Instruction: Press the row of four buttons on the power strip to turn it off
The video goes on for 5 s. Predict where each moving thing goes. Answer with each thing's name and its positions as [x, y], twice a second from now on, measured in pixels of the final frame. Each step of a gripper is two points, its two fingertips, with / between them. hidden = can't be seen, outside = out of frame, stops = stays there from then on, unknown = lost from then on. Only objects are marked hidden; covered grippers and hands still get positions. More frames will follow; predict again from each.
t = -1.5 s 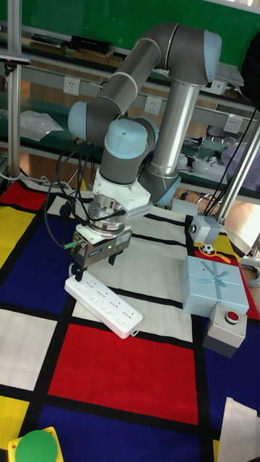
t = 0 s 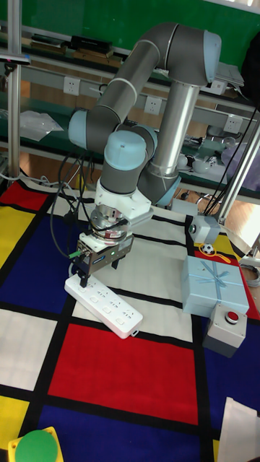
robot gripper: [83, 286]/[115, 268] [83, 288]/[114, 270] [82, 290]/[113, 273] [84, 291]/[112, 275] [90, 291]/[113, 278] [95, 291]/[114, 280] [97, 292]/[115, 282] [97, 294]/[116, 283] [96, 297]/[117, 284] [95, 297]/[116, 285] [94, 298]/[115, 286]

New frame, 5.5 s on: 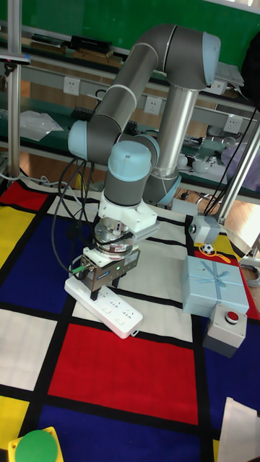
robot gripper: [93, 300]/[115, 287] [94, 300]/[115, 287] [94, 300]/[115, 287] [94, 300]/[116, 287] [95, 300]/[116, 287] [95, 298]/[117, 285] [98, 296]/[119, 283] [101, 299]/[122, 286] [104, 304]/[125, 291] stops

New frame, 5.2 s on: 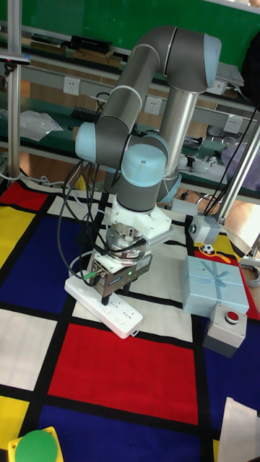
robot gripper: [104, 305]/[126, 291] [106, 307]/[127, 294] [107, 309]/[128, 296] [107, 310]/[128, 297] [107, 311]/[128, 297] [107, 310]/[128, 297] [107, 309]/[128, 295] [106, 306]/[127, 293] [104, 304]/[126, 290] [108, 304]/[129, 290] [114, 308]/[134, 294]

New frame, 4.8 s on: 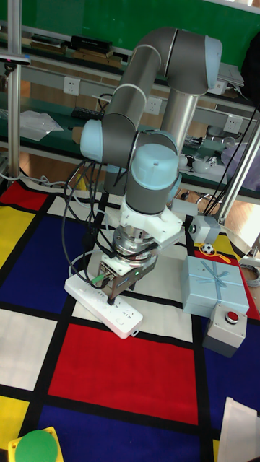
robot gripper: [110, 305]/[131, 290] [121, 314]/[140, 300] [124, 319]/[141, 307] [125, 321]/[141, 311] [123, 321]/[139, 311] [121, 322]/[138, 310] [119, 323]/[139, 309] [119, 323]/[140, 309] stops

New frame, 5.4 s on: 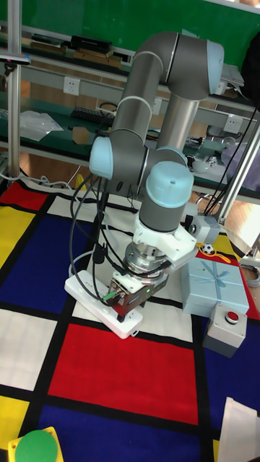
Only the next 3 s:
robot gripper: [120, 322]/[142, 307] [127, 318]/[148, 306] [125, 316]/[142, 307] [120, 314]/[132, 310] [116, 313]/[123, 312] [114, 299]/[120, 299] [112, 291]/[119, 291]

